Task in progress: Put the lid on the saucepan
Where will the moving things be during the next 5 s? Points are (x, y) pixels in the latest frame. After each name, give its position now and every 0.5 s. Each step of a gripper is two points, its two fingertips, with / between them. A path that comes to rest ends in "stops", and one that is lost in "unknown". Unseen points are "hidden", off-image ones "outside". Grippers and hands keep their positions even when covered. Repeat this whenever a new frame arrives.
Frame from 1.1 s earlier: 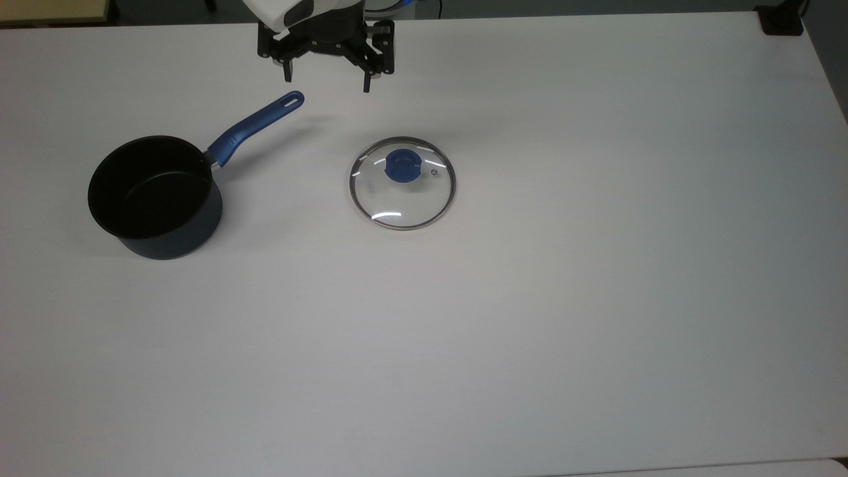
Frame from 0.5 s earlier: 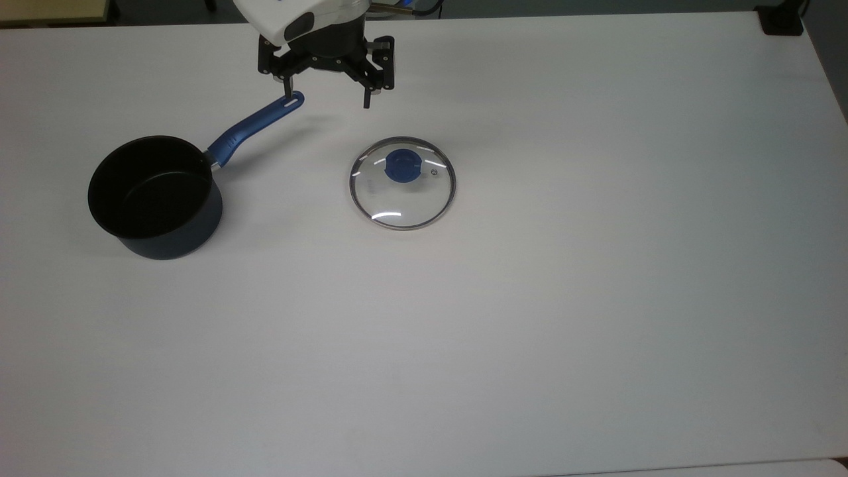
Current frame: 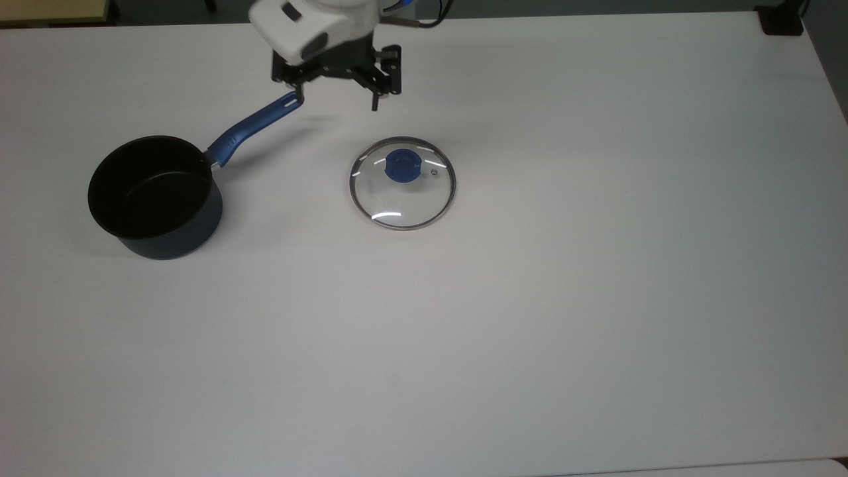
glass lid with blue knob: (403, 182) (403, 182) (403, 182) (400, 185) (399, 188) (397, 189) (399, 189) (398, 186) (379, 181) (251, 172) (168, 172)
robot gripper: (301, 103)/(374, 110) (348, 133)/(413, 132) (385, 152)/(445, 148) (387, 176)/(442, 171) (381, 180)/(433, 177) (371, 183)/(429, 175) (379, 188)/(419, 181) (379, 184)/(415, 177) (360, 177)/(396, 172) (228, 163)/(267, 160) (141, 165)/(180, 159)

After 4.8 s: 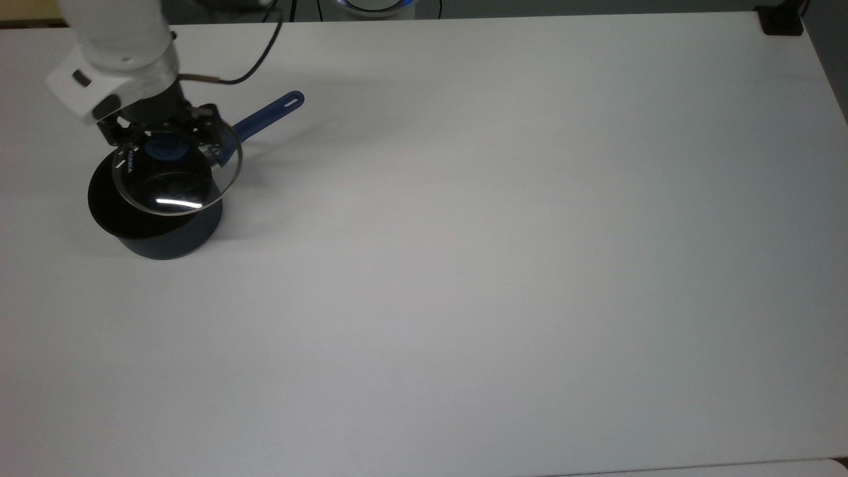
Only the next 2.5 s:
glass lid with blue knob: (176, 164) (152, 190) (154, 195) (156, 195) (152, 188) (152, 187)
robot gripper: (148, 156)/(188, 151) (124, 182)/(163, 177) (126, 187)/(166, 180) (121, 185)/(167, 179) (114, 171)/(182, 164) (147, 138)/(228, 142)

